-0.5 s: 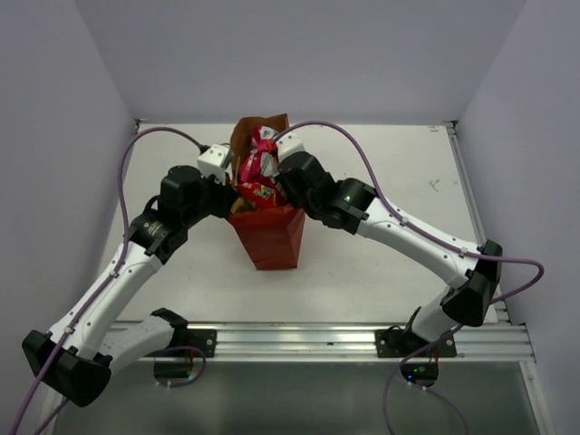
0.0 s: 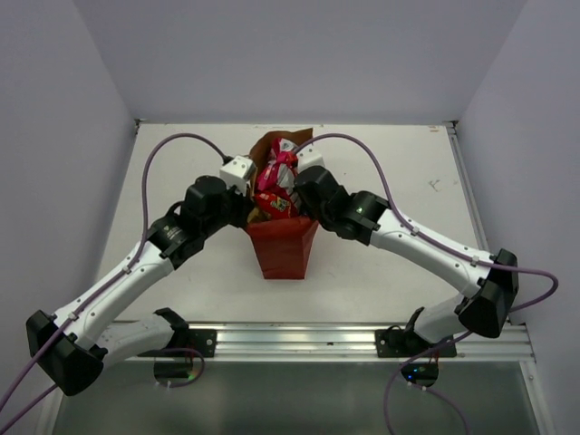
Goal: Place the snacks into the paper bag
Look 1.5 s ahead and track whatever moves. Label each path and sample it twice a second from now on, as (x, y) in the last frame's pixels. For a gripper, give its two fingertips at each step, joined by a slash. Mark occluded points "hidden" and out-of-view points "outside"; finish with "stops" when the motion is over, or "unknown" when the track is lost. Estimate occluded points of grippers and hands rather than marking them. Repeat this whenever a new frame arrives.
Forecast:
robot's left gripper: (253, 203)/(253, 203) (251, 196)/(272, 205) (241, 155)/(270, 169) (155, 174)/(193, 165)
robot's right gripper: (314, 195)/(315, 195) (311, 195)/(335, 185) (330, 160)/(362, 150) (377, 163)/(422, 161)

